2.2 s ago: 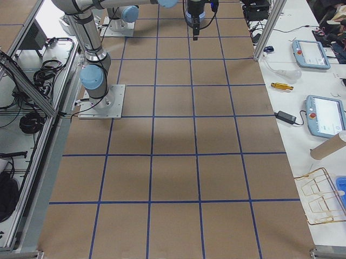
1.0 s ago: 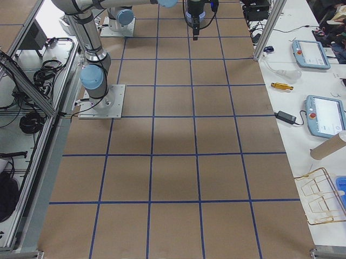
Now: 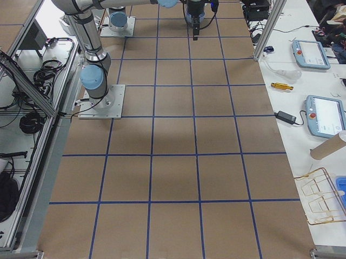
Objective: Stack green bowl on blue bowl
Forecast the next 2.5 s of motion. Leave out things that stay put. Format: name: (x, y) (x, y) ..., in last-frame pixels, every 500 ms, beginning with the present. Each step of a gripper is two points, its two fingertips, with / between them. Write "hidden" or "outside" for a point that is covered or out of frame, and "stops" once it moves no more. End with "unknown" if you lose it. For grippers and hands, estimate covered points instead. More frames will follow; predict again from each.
green bowl: (194, 5) (194, 13) stops
left gripper: (185, 4)/(189, 4) (184, 12)/(190, 12) outside outside outside outside

